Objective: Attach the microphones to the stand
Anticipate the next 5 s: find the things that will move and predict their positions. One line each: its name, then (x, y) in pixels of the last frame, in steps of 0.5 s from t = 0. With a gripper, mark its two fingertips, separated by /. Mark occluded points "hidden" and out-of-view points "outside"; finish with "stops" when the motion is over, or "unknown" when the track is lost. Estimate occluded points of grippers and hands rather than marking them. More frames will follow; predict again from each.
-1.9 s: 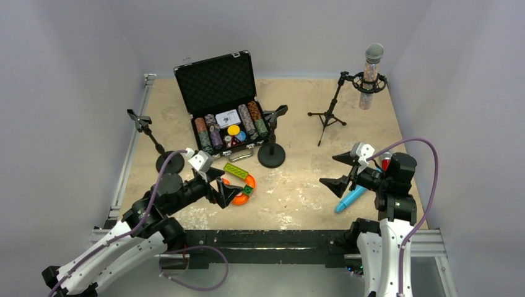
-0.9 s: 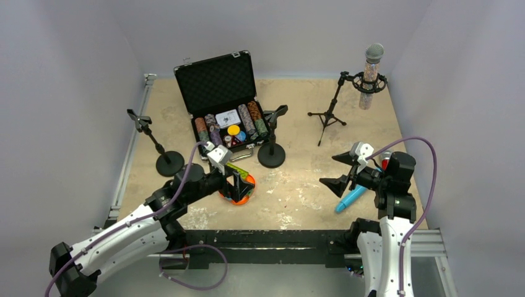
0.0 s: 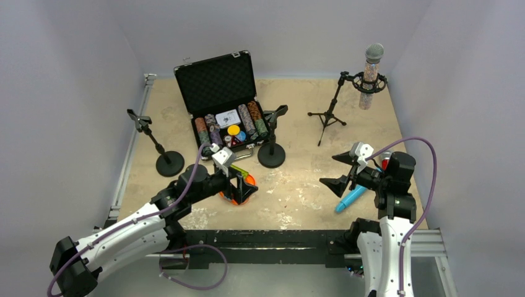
black round-base microphone stand: (272, 139) (272, 139) (272, 139) (272, 139) (273, 143) (274, 152) (273, 164) (273, 175) stops
robot's left gripper: (241, 173)/(257, 187) (245, 169)/(260, 183) (258, 135)/(274, 152) (270, 127)/(280, 138) (277, 129)/(278, 130) (276, 155)/(277, 157) (273, 161)/(276, 169) (249, 158)/(261, 178) (223, 165)/(238, 186) (213, 172)/(231, 191) (210, 171)/(228, 189)
robot's right gripper: (320, 178)/(332, 157) (320, 178)/(332, 157) (320, 178)/(332, 157) (320, 178)/(332, 157) (320, 178)/(332, 157) (320, 178)/(332, 157) (320, 178)/(332, 157) (322, 176)/(337, 155) (336, 164)/(356, 149) (356, 159)/(379, 156) (380, 158)/(404, 161)

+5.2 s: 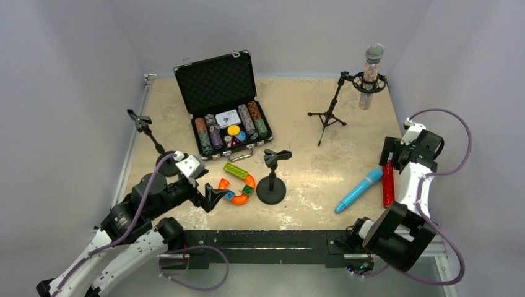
red glitter microphone: (387, 180) (388, 180) (390, 179) (396, 172) (384, 174) (354, 181) (342, 176) (337, 168) (331, 160) (326, 154) (323, 149)
blue microphone: (359, 190) (359, 190) (358, 190) (359, 190) (362, 195) (367, 202) (372, 207) (377, 211) (383, 216) stops
robot's left gripper: (209, 171)/(227, 190) (209, 171)/(227, 190) (208, 170)/(226, 189) (208, 170)/(226, 189) (207, 170)/(225, 189) (220, 177)/(234, 192) (237, 171)/(248, 185) (252, 155)/(261, 171) (253, 153)/(263, 170) (262, 141)/(271, 157) (291, 132)/(302, 146)
robot's right gripper: (384, 160)/(408, 165) (389, 173)/(409, 174) (383, 182)/(398, 182) (388, 180)/(398, 180) (382, 173)/(392, 170) (346, 186)/(352, 178) (333, 181)/(337, 172) (326, 169)/(329, 159) (324, 166)/(327, 157) (320, 164)/(322, 155) (317, 156)/(318, 148)

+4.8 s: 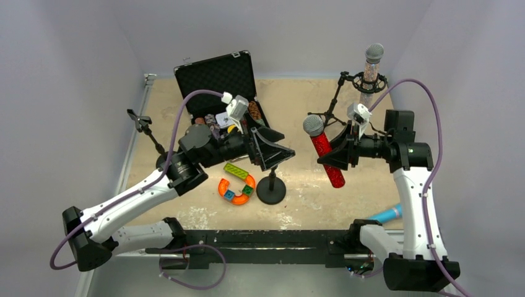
red glitter microphone: (323, 150) (322, 148) (322, 145) (320, 140) (317, 139) (315, 146) (315, 152) stops
robot's left gripper: (284, 135)/(294, 151) (309, 128)/(322, 139) (320, 135)/(326, 139) (316, 127)/(322, 133) (302, 127)/(315, 143) (241, 161)/(251, 189) (233, 174)/(244, 200) (229, 171)/(241, 197) (233, 176)/(240, 206) (238, 175)/(245, 205) (255, 158)/(263, 185)
robot's right gripper: (318, 159)/(319, 150) (316, 156)/(317, 148) (316, 156)/(317, 147) (315, 164)/(316, 149) (314, 164)/(314, 155) (314, 169)/(315, 159) stops

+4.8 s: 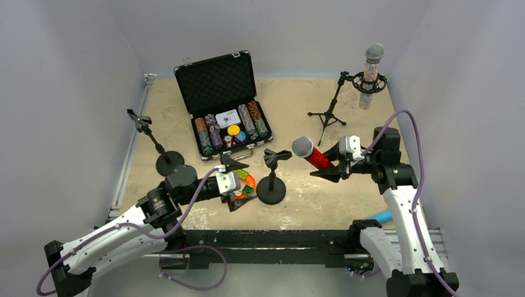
black round-base microphone stand: (272, 179) (272, 179) (272, 179) (272, 179) (272, 179) (272, 179) (272, 179) (273, 178) (275, 177) (278, 170) (287, 126)
red glitter microphone: (315, 157) (313, 151) (307, 149) (297, 148) (288, 148) (285, 149) (285, 150) (287, 149) (289, 147) (291, 141) (297, 99)
robot's left gripper: (249, 166)/(257, 195) (264, 142)/(272, 169) (274, 152)/(276, 165) (274, 152)/(276, 160) (272, 152)/(275, 161) (268, 148)/(275, 166) (260, 150)/(271, 173) (243, 159)/(254, 184) (231, 169)/(243, 193) stops
robot's right gripper: (311, 172)/(311, 160) (309, 169)/(309, 158) (303, 168)/(302, 157) (292, 167)/(291, 157) (279, 173)/(276, 163) (276, 174)/(274, 164) (282, 178)/(279, 157) (287, 168)/(284, 143) (286, 167)/(281, 145) (289, 154)/(289, 142) (294, 101)/(300, 91)

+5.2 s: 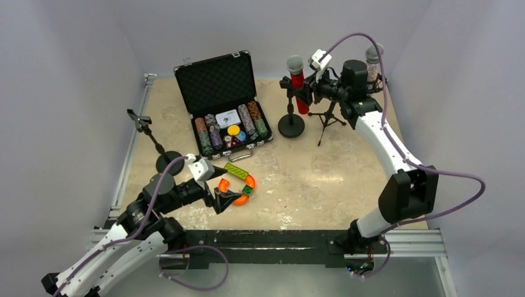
black round-base microphone stand: (290, 111) (291, 115) (296, 120) (299, 124) stops
red glitter microphone: (299, 84) (301, 91) (308, 100) (308, 105) stops
robot's left gripper: (228, 171)/(241, 193) (228, 171)/(241, 193) (227, 171)/(240, 193) (226, 172)/(240, 194) (222, 172)/(237, 192) (168, 148)/(197, 154) (128, 111)/(165, 107) (122, 112)/(154, 102) (121, 115)/(138, 107) (131, 116)/(135, 114) (125, 110)/(131, 108)
robot's right gripper: (293, 91)/(300, 83) (293, 98)/(303, 87) (296, 103)/(313, 85) (303, 123)/(320, 103) (311, 133)/(328, 112) (311, 172)/(323, 150) stops

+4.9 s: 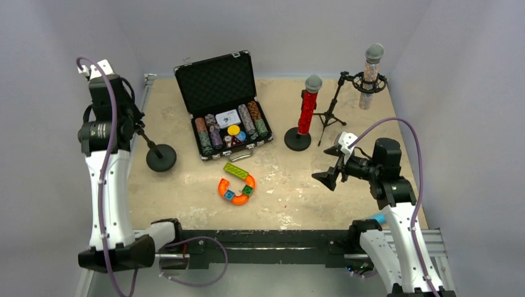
black round-base microphone stand: (151, 143) (203, 138) (233, 155) (256, 171) (265, 177) (268, 179) stops
blue microphone: (384, 217) (384, 217) (384, 217) (384, 217) (384, 217) (384, 217) (384, 217) (384, 217) (384, 217) (389, 218) (404, 226)
robot's left gripper: (125, 112)/(130, 110) (170, 108)/(175, 109) (236, 129)/(238, 132) (265, 140)/(267, 143) (269, 143)/(271, 148) (262, 134)/(272, 154) (232, 140)/(247, 165) (209, 162)/(228, 180) (203, 163)/(224, 181) stops
robot's right gripper: (313, 174)/(324, 151) (313, 173)/(325, 151) (315, 171)/(327, 150) (317, 169)/(330, 149) (317, 169)/(331, 149) (318, 168)/(331, 149) (319, 169)/(333, 149) (324, 169)/(339, 150) (356, 175)/(374, 159) (390, 202)/(400, 179) (388, 218)/(391, 196)

